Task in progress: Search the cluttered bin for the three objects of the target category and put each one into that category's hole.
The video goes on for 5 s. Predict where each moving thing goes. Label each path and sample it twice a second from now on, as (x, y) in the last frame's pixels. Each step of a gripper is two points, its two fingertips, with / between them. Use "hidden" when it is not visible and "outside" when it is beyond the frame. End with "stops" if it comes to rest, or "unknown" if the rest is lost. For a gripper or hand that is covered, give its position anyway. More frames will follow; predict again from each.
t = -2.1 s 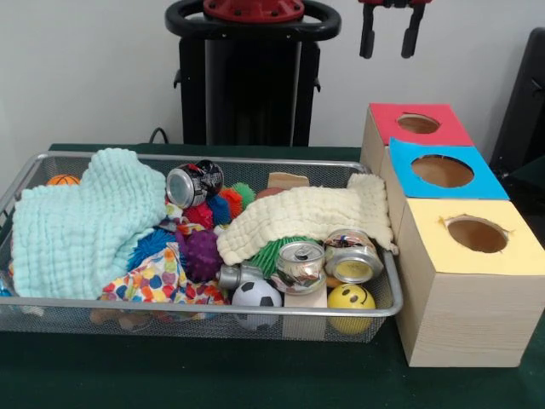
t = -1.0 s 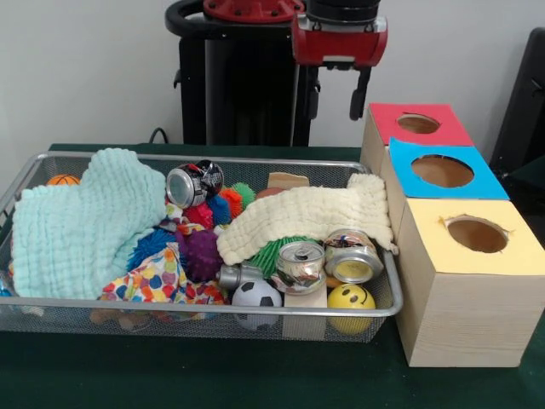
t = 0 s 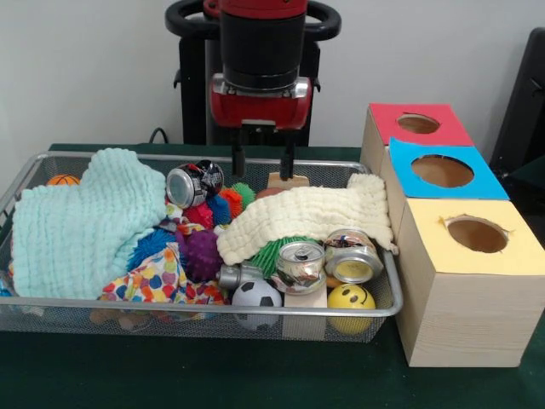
blue spiky ball with eyes: (157, 258) (157, 258) (157, 258) (157, 258) (157, 258) (156, 260) (154, 266) (154, 268) (153, 269) (152, 272) (150, 273)
gripper: (280, 175)/(245, 174) (238, 192)/(202, 190) (216, 224)/(178, 222) (226, 236)/(188, 235) (202, 256)/(163, 254) (165, 276)/(129, 275) (172, 284)/(138, 284) (176, 286)/(142, 286) (167, 290)/(133, 291) (160, 295)/(127, 296) (156, 296)/(135, 297)

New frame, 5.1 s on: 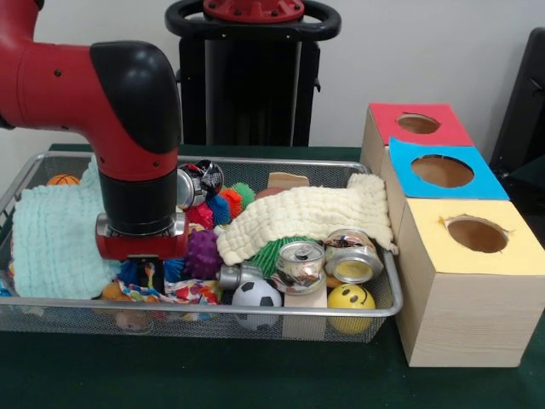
colorful polka-dot cloth: (169, 293) (177, 293) (183, 278) (223, 225) (281, 165) (411, 115) (436, 94) (375, 92) (329, 101) (318, 112) (314, 130)
blue spiky ball with eyes: (150, 273) (157, 275) (160, 267) (200, 234) (258, 194) (384, 149) (410, 127) (355, 119) (312, 125) (303, 135) (298, 172)
gripper: (156, 296)/(136, 297) (159, 301)/(159, 301) (174, 285)/(174, 285) (193, 230)/(193, 230) (251, 173)/(251, 173) (371, 123)/(371, 123) (433, 93)/(433, 93) (365, 86)/(365, 86) (311, 91)/(311, 91) (300, 102)/(300, 102) (299, 109)/(294, 108)

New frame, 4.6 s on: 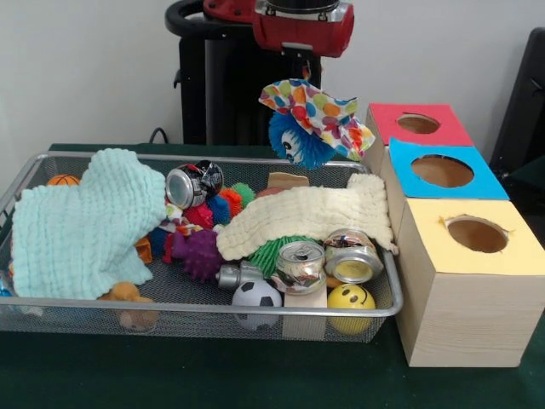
colorful polka-dot cloth: (318, 114) (313, 134) (313, 203) (313, 203) (313, 203) (313, 203) (313, 203) (313, 199) (307, 181) (305, 181) (312, 162)
blue spiky ball with eyes: (302, 137) (296, 181) (239, 173) stops
gripper: (300, 103)/(300, 103) (300, 109)/(290, 108) (300, 113)/(267, 108) (301, 118)/(268, 113) (313, 156)/(280, 151) (314, 184)/(282, 180) (314, 190)/(283, 186) (315, 193)/(284, 188) (301, 192)/(288, 191) (293, 191)/(293, 191) (295, 182)/(295, 182)

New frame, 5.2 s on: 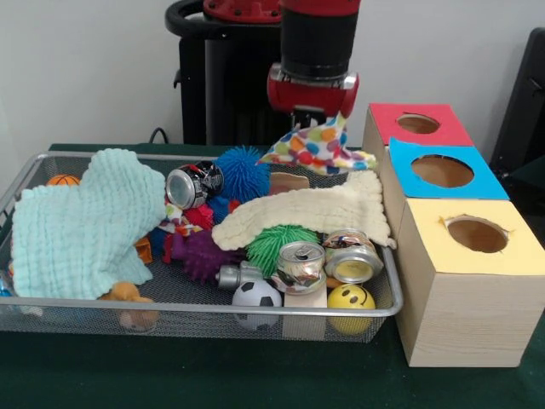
colorful polka-dot cloth: (317, 150) (382, 92) (442, 97) (462, 140) (455, 185) (465, 198) (486, 206) (493, 221) (489, 230) (478, 218) (472, 197)
gripper: (302, 164)/(302, 164) (355, 110)/(355, 110) (423, 105)/(423, 105) (445, 154)/(445, 154) (433, 198)/(433, 198) (436, 207)/(436, 207) (473, 213)/(473, 213) (482, 226)/(482, 226) (467, 248)/(467, 248) (456, 236)/(456, 236) (450, 212)/(450, 212)

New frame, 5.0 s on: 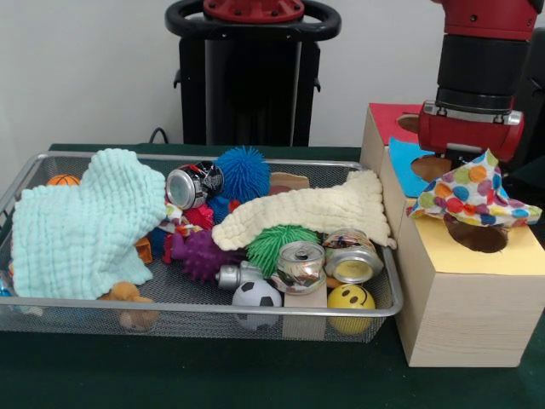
colorful polka-dot cloth: (472, 197) (474, 202) (476, 203) (478, 217) (478, 228) (477, 228) (476, 227) (477, 228) stops
gripper: (450, 212)/(450, 212) (453, 217)/(453, 217) (453, 218)/(453, 218) (454, 234)/(454, 234) (453, 247)/(453, 247) (453, 249)/(453, 249) (450, 257)/(450, 257) (451, 265)/(451, 265) (452, 270)/(452, 270) (475, 276)/(450, 272) (476, 276)/(449, 272)

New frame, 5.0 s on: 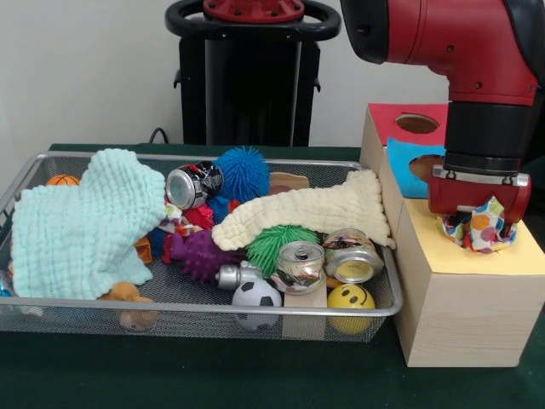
gripper: (476, 276)/(449, 272) (475, 273)/(448, 268) (476, 255)/(449, 250) (478, 247)/(450, 242) (480, 236)/(452, 231) (476, 212)/(440, 204) (457, 191)/(424, 182) (459, 180)/(425, 171) (482, 114)/(445, 106) (481, 100)/(443, 92) (451, 99)/(451, 99)

